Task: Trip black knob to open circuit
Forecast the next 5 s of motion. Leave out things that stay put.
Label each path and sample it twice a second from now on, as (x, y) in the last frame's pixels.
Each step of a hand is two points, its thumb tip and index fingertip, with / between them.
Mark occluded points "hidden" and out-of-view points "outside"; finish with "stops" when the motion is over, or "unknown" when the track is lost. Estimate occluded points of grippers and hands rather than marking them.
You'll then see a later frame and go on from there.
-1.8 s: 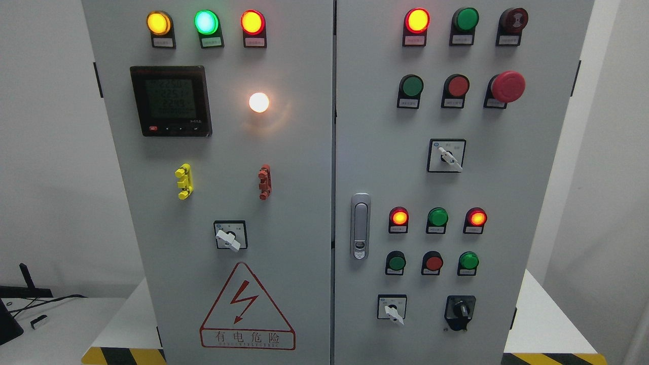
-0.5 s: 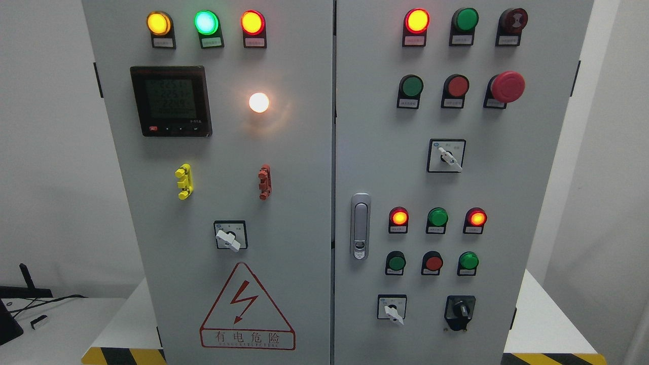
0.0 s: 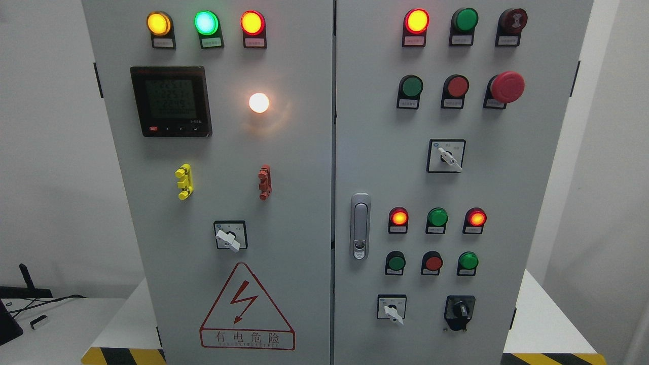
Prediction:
grey robot hand: outside outside outside outside outside outside (536, 351)/(542, 347) (525, 345)/(532, 340) (507, 339)/(514, 332) (490, 337)/(496, 331) (477, 333)/(482, 328)

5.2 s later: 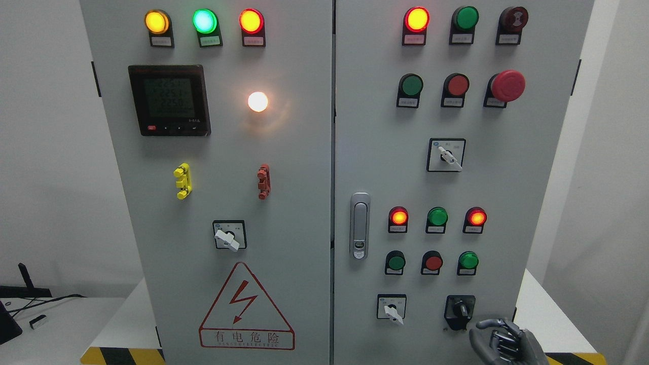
black rotary knob: (461, 311) (461, 311) (461, 311) (459, 310) (457, 310) (455, 309) stops
grey robot hand: (473, 331)/(478, 325) (468, 327)/(472, 322) (460, 325)/(467, 320) (455, 326)/(462, 320) (452, 326)/(461, 319) (451, 325)/(460, 319) (450, 324)/(458, 318) (445, 324)/(455, 318) (439, 325)/(451, 319) stops

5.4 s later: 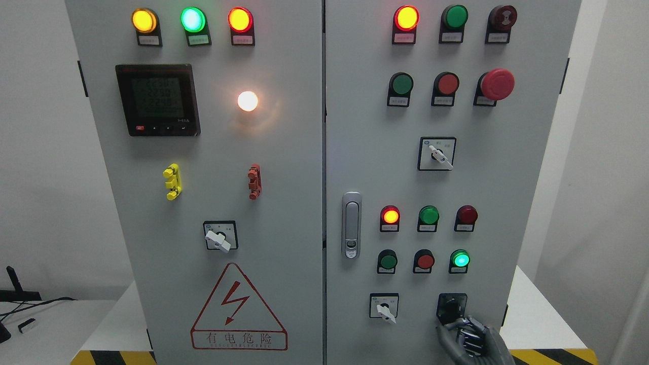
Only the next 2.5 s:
grey robot hand: (440, 326)/(453, 321) (447, 327)/(457, 323) (454, 328)/(460, 324) (462, 335)/(466, 330) (478, 364)/(482, 361) outside

